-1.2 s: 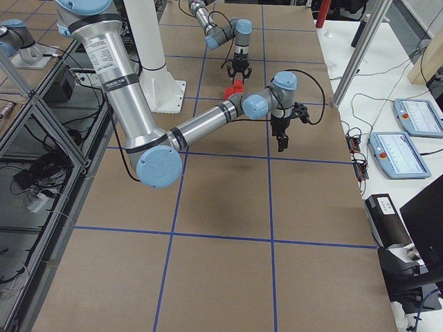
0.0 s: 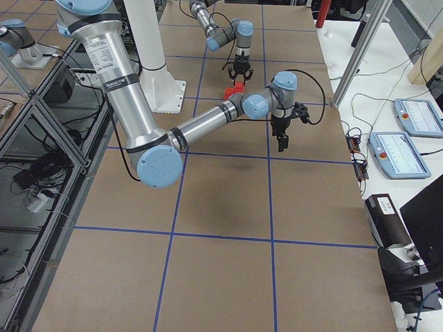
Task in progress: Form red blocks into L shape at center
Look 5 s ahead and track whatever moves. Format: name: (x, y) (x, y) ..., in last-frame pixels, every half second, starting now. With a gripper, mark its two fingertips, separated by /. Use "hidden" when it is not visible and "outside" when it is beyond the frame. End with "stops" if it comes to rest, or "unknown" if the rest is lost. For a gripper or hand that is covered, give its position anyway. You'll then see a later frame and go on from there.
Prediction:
robot's left gripper: (242, 87)/(233, 86) (242, 87)/(234, 86) (242, 87)/(234, 86) (241, 87)/(233, 86) (241, 87)/(233, 86) (241, 87)/(233, 86) (242, 87)/(232, 86) (245, 83)/(231, 82) (254, 68)/(239, 69) (265, 47)/(252, 50) (263, 25)/(254, 31)
robot's right gripper: (275, 136)/(280, 151) (275, 137)/(281, 151) (275, 137)/(281, 151) (275, 137)/(281, 151) (275, 137)/(281, 151) (275, 137)/(280, 151) (274, 137)/(280, 151) (274, 137)/(280, 151) (274, 137)/(281, 152) (275, 143)/(281, 158) (277, 156)/(283, 173)

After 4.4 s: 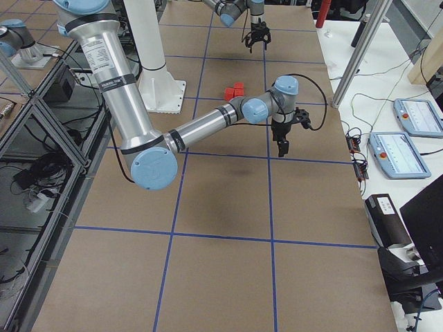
robot's left gripper: (263, 51)/(250, 54) (264, 28)/(254, 34) (255, 11)/(250, 19) outside/(244, 1) outside stops
robot's right gripper: (275, 141)/(281, 156) (277, 153)/(283, 170) (272, 176)/(278, 195) (263, 189)/(269, 208) (261, 192)/(266, 211) (260, 193)/(265, 213) (260, 194)/(264, 215) (255, 208)/(258, 231) (250, 211)/(253, 234) stops

